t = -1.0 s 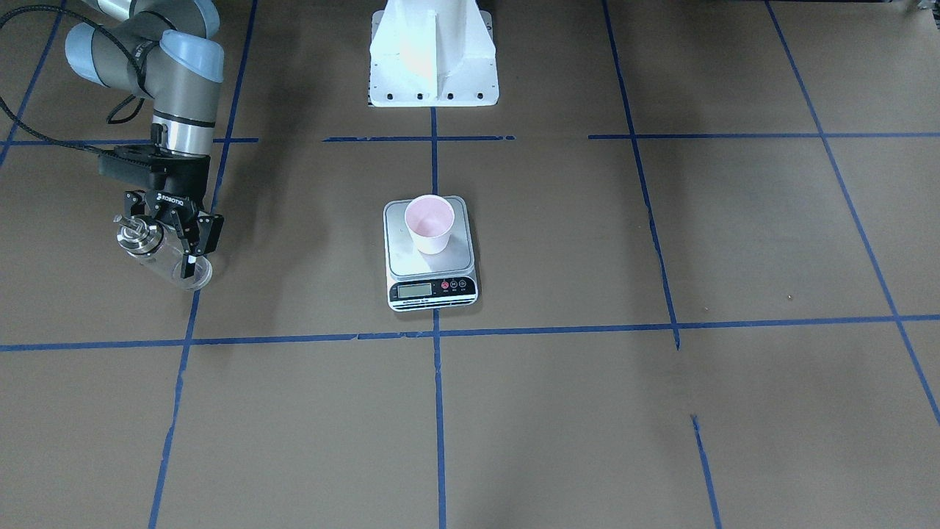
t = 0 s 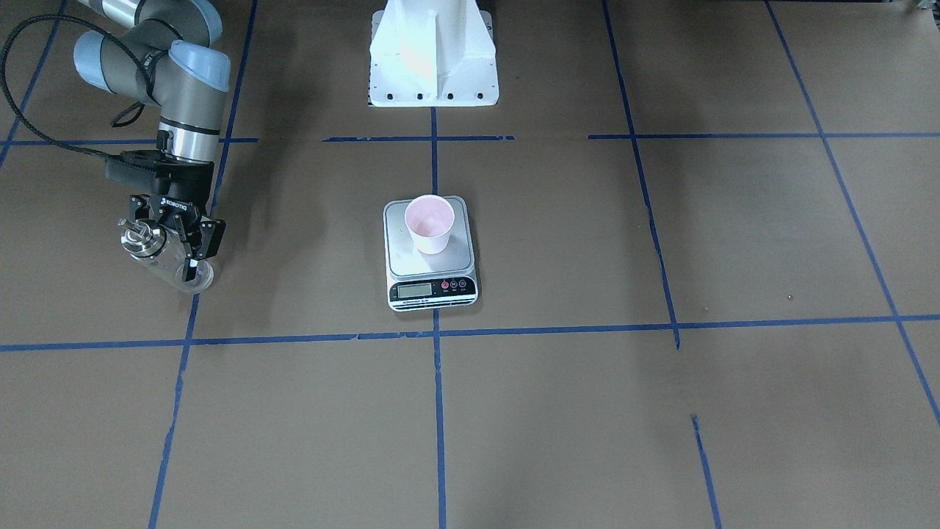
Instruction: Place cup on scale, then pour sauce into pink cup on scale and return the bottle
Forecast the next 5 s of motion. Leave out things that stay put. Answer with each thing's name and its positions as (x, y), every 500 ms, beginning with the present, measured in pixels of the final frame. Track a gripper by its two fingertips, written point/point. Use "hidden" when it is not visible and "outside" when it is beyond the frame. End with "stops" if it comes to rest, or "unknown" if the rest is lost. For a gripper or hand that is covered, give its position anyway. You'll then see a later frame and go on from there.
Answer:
robot's right gripper: (187, 279)/(153, 266) (189, 279)/(154, 266) (190, 279)/(155, 266) (190, 278)/(155, 266) (191, 278)/(154, 266) (197, 277)/(153, 262) (215, 267)/(164, 251) (227, 250)/(176, 236) (228, 207)/(177, 193) (239, 153)/(187, 138) (221, 120)/(169, 108)

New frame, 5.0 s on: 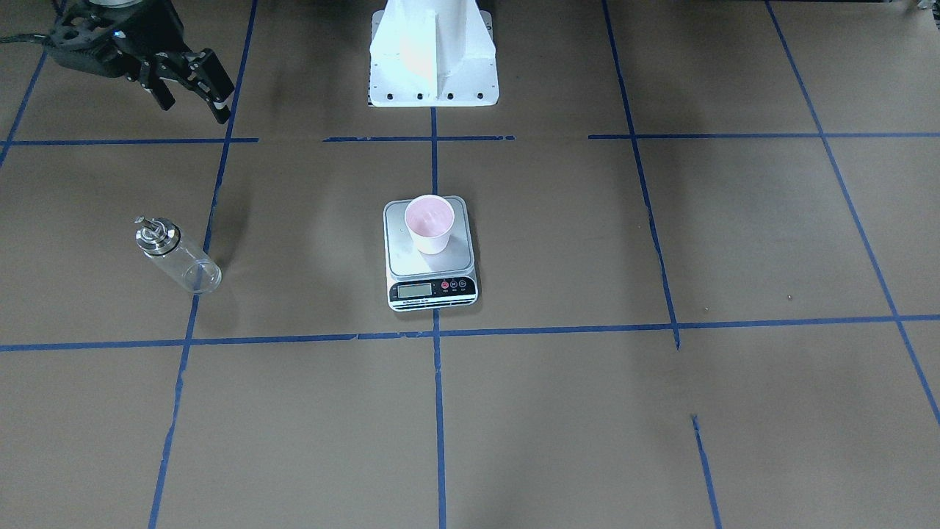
robot's right gripper: (225, 121)/(173, 108) (135, 135)/(75, 129) outside outside outside outside outside outside outside stops

